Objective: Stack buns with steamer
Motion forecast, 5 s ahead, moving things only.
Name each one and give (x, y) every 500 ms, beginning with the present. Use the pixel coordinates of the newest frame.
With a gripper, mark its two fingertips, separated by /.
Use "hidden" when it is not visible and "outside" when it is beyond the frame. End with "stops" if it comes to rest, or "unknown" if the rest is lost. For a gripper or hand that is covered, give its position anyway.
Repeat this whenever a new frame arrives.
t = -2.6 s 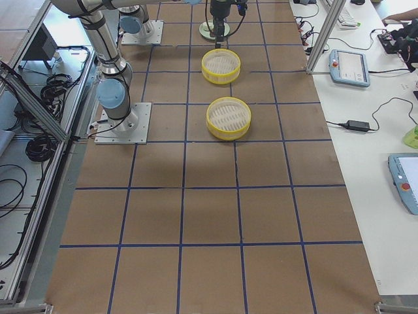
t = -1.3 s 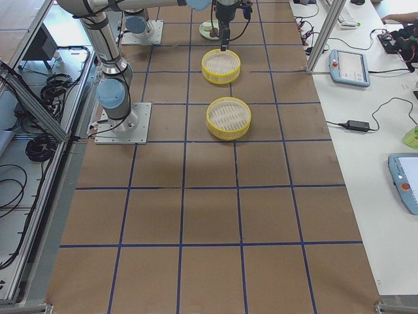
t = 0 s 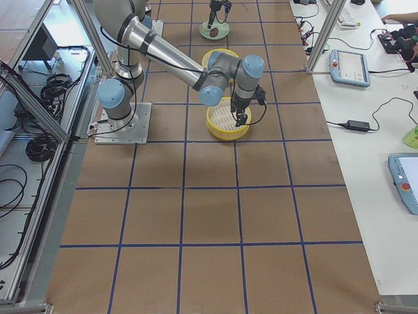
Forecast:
yellow steamer basket: (229, 118) (229, 118) (229, 118) (229, 117) (235, 101) (235, 87) (234, 75) (233, 67) (230, 61) (224, 57) (223, 57)
white bun: (208, 27) (211, 31) (215, 36) (218, 40) hidden hidden hidden hidden hidden hidden hidden
robot's left gripper: (209, 24)/(209, 28) (210, 24)/(210, 24) (213, 23)/(213, 24) (223, 46)/(223, 46) (222, 48)/(224, 53) (222, 44)/(224, 52) (222, 45)/(225, 53) (228, 33)/(229, 41) (221, 29)/(221, 36) (213, 29)/(213, 37) (214, 32)/(214, 33)
robot's right gripper: (233, 112)/(238, 126) (230, 125)/(234, 138) (231, 134)/(231, 135) (237, 132)/(238, 134) (242, 118)/(242, 119) (240, 92)/(240, 93) (238, 87)/(239, 88) (236, 81)/(237, 82) (229, 68)/(229, 69) (225, 66)/(225, 67) (225, 68)/(225, 69)

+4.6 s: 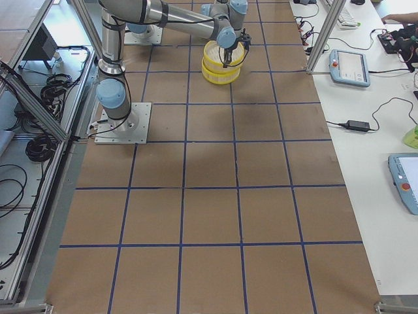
robot's left gripper: (213, 30)/(213, 36) (214, 31)/(214, 32) (215, 15)/(215, 16) (220, 11)/(220, 12) (223, 20)/(224, 20) (226, 33)/(227, 33) (227, 43)/(230, 45) (227, 39)/(232, 43) (231, 23)/(233, 28) outside outside
robot's right gripper: (225, 67)/(225, 68) (225, 68)/(225, 69) (223, 69)/(223, 69) (221, 70)/(222, 72) (225, 63)/(225, 72) (235, 58)/(235, 70) (224, 44)/(223, 56) (220, 41)/(219, 53) stops

